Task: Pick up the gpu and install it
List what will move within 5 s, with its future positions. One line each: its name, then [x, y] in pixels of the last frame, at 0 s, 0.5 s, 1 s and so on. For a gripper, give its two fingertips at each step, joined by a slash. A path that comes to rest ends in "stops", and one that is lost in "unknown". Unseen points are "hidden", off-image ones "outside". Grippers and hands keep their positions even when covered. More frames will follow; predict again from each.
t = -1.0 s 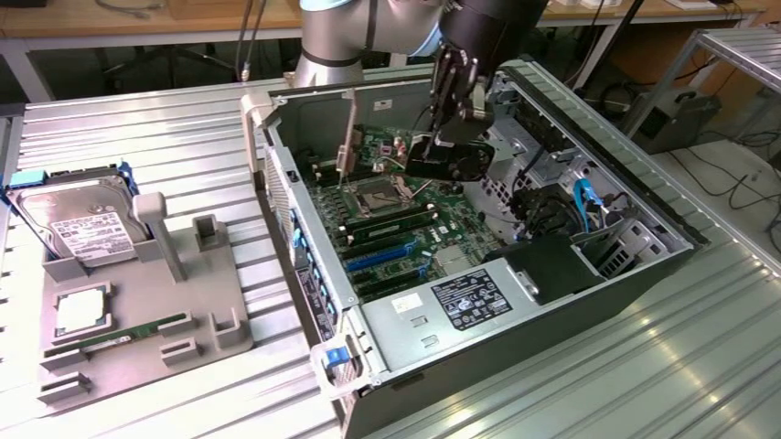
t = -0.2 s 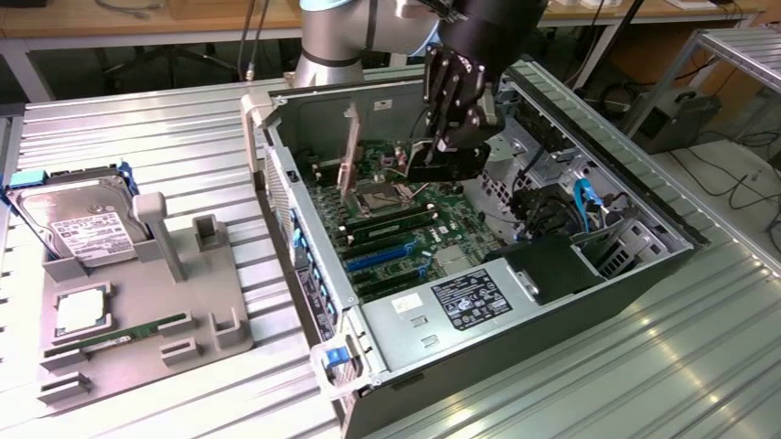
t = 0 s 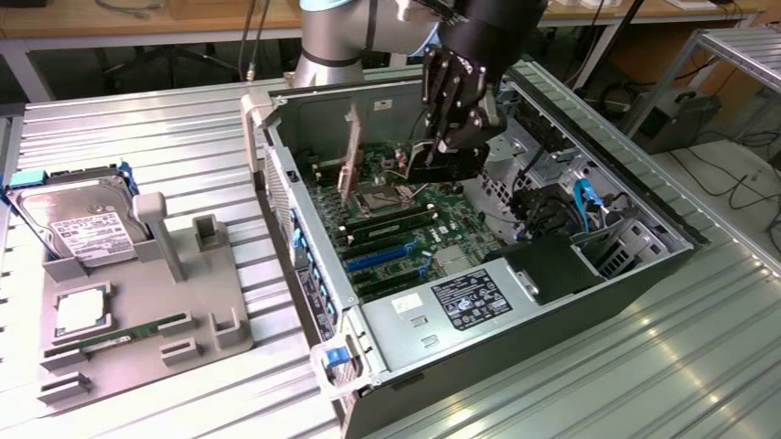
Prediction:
graphics card with metal bracket: [417, 162] [417, 168] [416, 173] [414, 179] [412, 185] [409, 190] [405, 197] [401, 203] [397, 209] [394, 214] [390, 219]
gripper: [430, 153]/[436, 164] [429, 156]/[436, 167] [428, 159]/[437, 169] [427, 164]/[436, 174] [425, 171]/[433, 181] [422, 177]/[429, 187] [419, 184]/[425, 194] [412, 192]/[418, 202] [405, 198]/[412, 208] [404, 202]/[411, 212] [403, 207]/[409, 217]

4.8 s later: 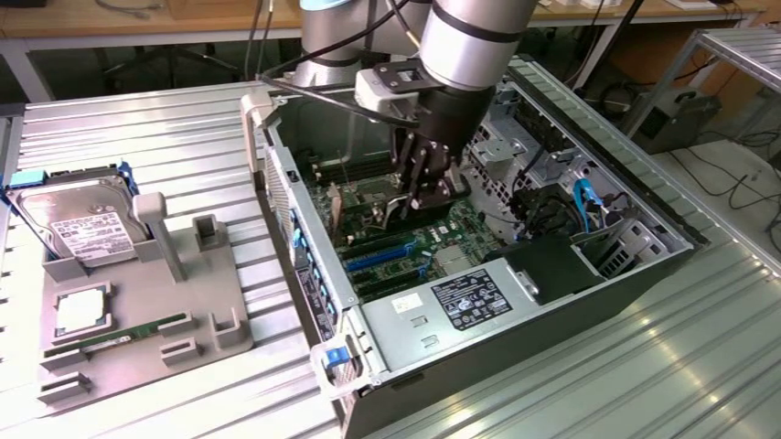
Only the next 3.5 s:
graphics card with metal bracket: [392, 217] [389, 222] [385, 226] [383, 230] [379, 234] [378, 238] stops
gripper: [403, 205]/[410, 216] [401, 210]/[407, 220] [397, 216]/[403, 227] [394, 221]/[400, 231] [392, 224]/[398, 235] [391, 228]/[396, 238] stops

